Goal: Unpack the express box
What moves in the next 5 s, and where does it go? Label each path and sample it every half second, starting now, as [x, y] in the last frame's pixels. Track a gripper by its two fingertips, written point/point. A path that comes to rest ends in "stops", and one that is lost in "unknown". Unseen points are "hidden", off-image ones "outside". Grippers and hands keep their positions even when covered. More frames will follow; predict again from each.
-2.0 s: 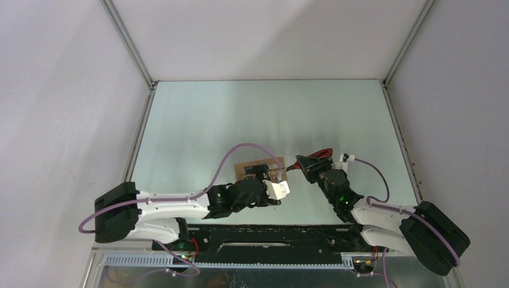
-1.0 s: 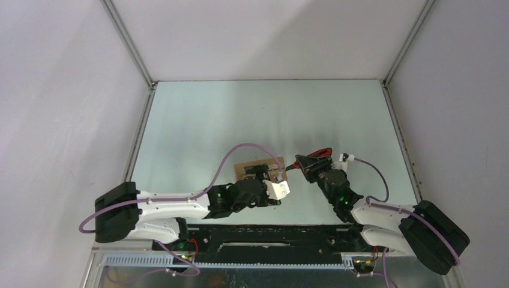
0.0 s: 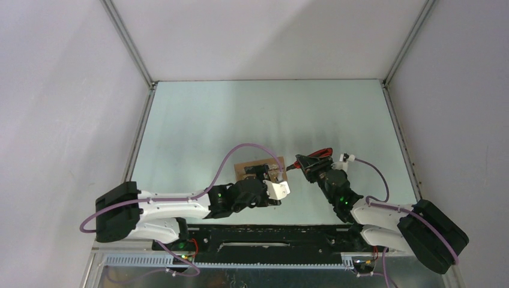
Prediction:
brown cardboard express box: [262, 178] [262, 178] [262, 178] [262, 178] [262, 177] [267, 172] stops
red and black utility knife: [309, 158] [312, 158] [317, 156] [311, 152] [306, 154] [319, 153] [321, 149] [318, 146] stops
robot's left gripper: [263, 167]/[271, 189] [263, 166]/[271, 188] [260, 165]/[269, 188] [238, 160]/[260, 167] [231, 173]/[247, 169] [240, 159]/[255, 158] stops
robot's right gripper: [298, 155]/[299, 157] [297, 156]/[298, 158] [305, 152]/[305, 154] [299, 148]/[299, 150] [293, 151]/[293, 153] [307, 149]/[308, 151] [309, 143]/[309, 145] stops

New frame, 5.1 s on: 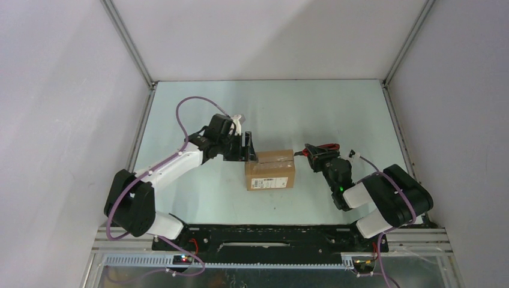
robot's left gripper: [242, 159]/[257, 159] [243, 159]/[257, 160] [243, 159]/[258, 159] [243, 159]/[258, 160] [243, 159]/[258, 160] [244, 159]/[258, 160] [242, 160]/[260, 161] [233, 147]/[253, 160] [264, 158]/[268, 183] [271, 159]/[272, 183] [272, 161]/[275, 184]

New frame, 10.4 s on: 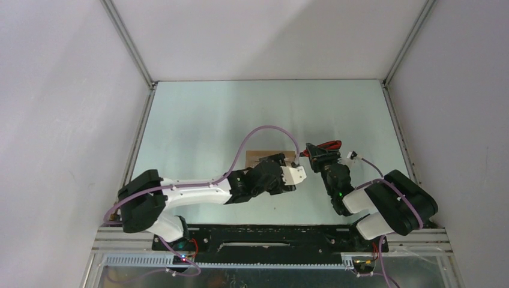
red and black utility knife: [321, 148] [326, 146] [337, 146] [336, 148] [329, 149] [320, 144] [313, 148] [307, 170] [304, 182] [301, 184] [306, 175]
robot's left gripper: [277, 160]/[284, 180] [277, 154]/[286, 175] [284, 156]/[294, 177] [299, 151]/[308, 166] [301, 160]/[308, 171] [294, 164]/[300, 175] [298, 174]/[298, 174] [284, 191]/[284, 191] [277, 201]/[277, 201] [275, 204]/[275, 204] [272, 176]/[278, 186]
robot's right gripper: [308, 143]/[308, 145] [315, 140]/[315, 143] [325, 139]/[325, 141] [320, 143]/[321, 144] [311, 146]/[312, 146] [301, 143]/[301, 143] [291, 148]/[292, 148] [303, 159]/[305, 154] [297, 180]/[299, 173] [291, 187]/[291, 184] [302, 171]/[303, 170]

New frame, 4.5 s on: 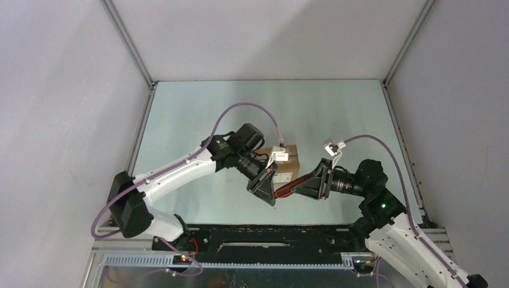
red and black utility knife: [301, 184] [308, 174] [326, 162] [325, 159] [322, 157] [322, 160] [317, 162] [317, 164] stops
robot's left gripper: [275, 204]/[275, 204] [270, 171]/[277, 182] [278, 151]/[287, 174] [286, 147]/[290, 170] [285, 159]/[286, 182] [280, 172]/[280, 191] [275, 173]/[275, 182] [275, 175]/[275, 179] stops
robot's right gripper: [291, 187]/[291, 185] [305, 167]/[306, 167] [327, 158]/[328, 160] [327, 156]/[328, 158] [324, 155]/[324, 157] [323, 157]/[323, 159] [317, 159]/[318, 161] [318, 163]/[318, 165] stops

